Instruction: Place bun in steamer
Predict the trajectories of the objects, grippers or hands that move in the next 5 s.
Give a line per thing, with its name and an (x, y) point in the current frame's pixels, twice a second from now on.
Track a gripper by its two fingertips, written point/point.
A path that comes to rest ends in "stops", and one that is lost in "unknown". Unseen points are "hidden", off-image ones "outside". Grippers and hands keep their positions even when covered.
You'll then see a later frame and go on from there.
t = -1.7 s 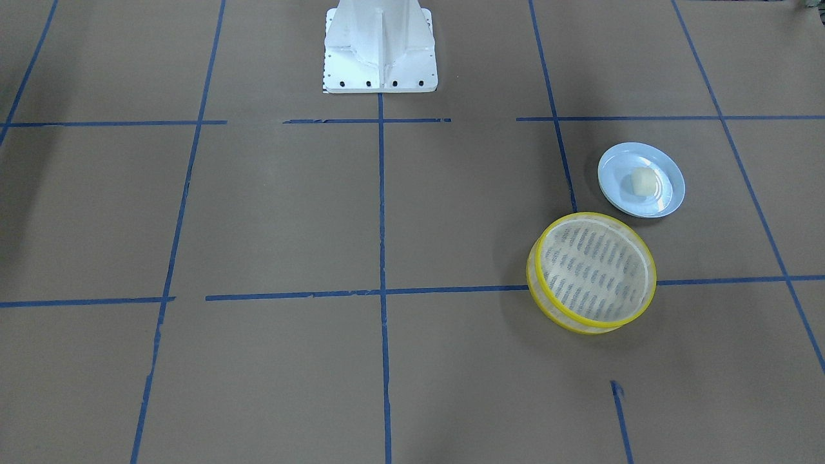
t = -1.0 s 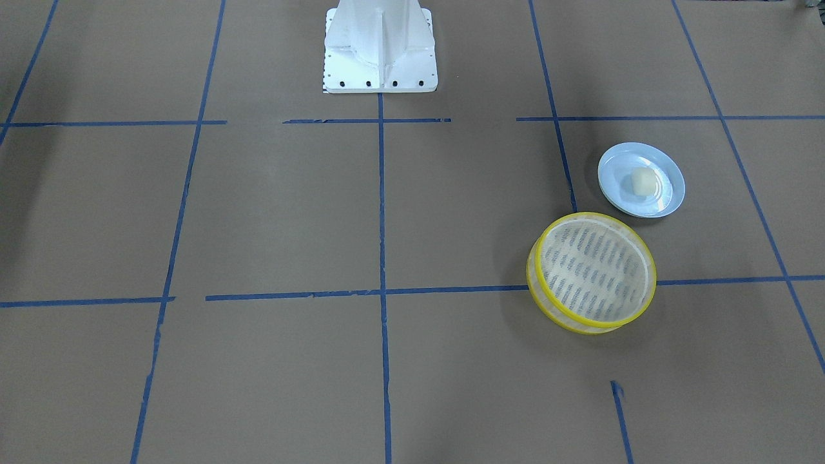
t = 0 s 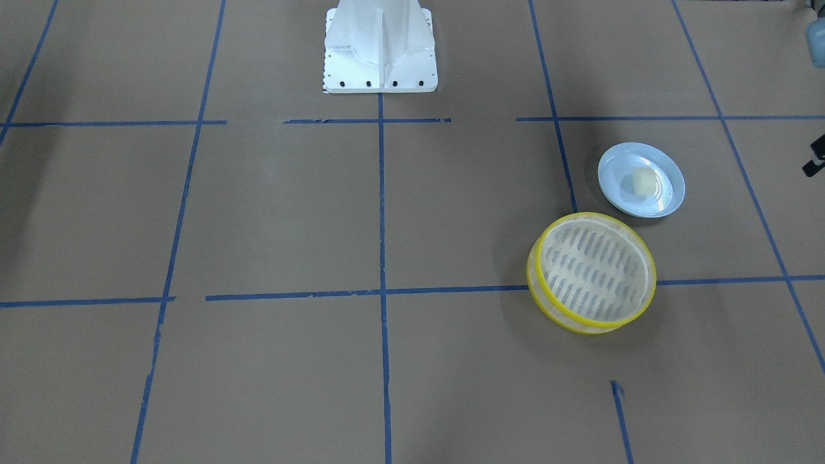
white bun: (643, 182) (643, 182) (643, 182) (643, 182) (643, 182) (643, 182) (645, 183) (646, 185) (643, 190) (631, 207) (620, 224)
robot's left gripper: outside/(808, 172) (742, 173)/(703, 169) (686, 168)/(649, 166) (674, 170)/(637, 170) (669, 178)/(630, 178) (665, 184)/(630, 184) (657, 186)/(631, 186) (655, 186)/(632, 186) (639, 184)/(635, 184) (634, 179)/(630, 178) (616, 236)/(612, 236)

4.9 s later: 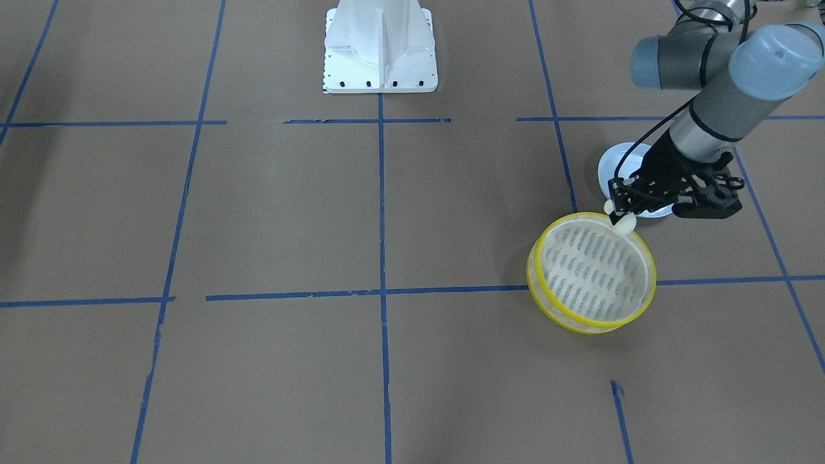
white bun: (623, 220) (614, 233) (606, 247) (597, 260) stops
robot's left gripper: (619, 220)/(615, 220) (618, 263)/(613, 264) (601, 267)/(593, 268) (599, 265)/(586, 266) (600, 264)/(584, 266) (600, 263)/(580, 265) (612, 263)/(583, 266) (691, 254)/(640, 257) (816, 220)/(758, 215) outside outside

